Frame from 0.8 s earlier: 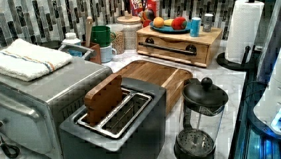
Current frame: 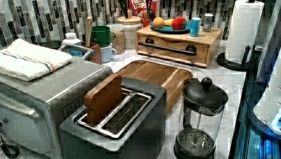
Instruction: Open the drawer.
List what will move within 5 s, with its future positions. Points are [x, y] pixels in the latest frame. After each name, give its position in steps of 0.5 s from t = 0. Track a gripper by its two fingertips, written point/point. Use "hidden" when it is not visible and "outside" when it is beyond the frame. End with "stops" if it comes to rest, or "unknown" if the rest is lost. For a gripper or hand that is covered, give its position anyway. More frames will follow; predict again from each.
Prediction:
black robot gripper: [127, 18]/[147, 15] [141, 22]/[157, 19] [156, 26]/[168, 24] [160, 31]/[170, 28] [157, 36]/[167, 32] [154, 41]/[163, 36] [153, 46]/[163, 40] [156, 51]/[166, 45] [159, 56]/[169, 50] [156, 56]/[169, 50] [152, 59]/[165, 53]

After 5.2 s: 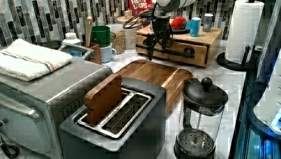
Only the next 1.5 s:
wooden drawer with black handle: [175, 46] [169, 51] [164, 56] [163, 57]
black robot gripper: [150, 60]/[163, 54] [137, 68]/[151, 61] [129, 75]/[144, 68] [126, 77]/[142, 71]

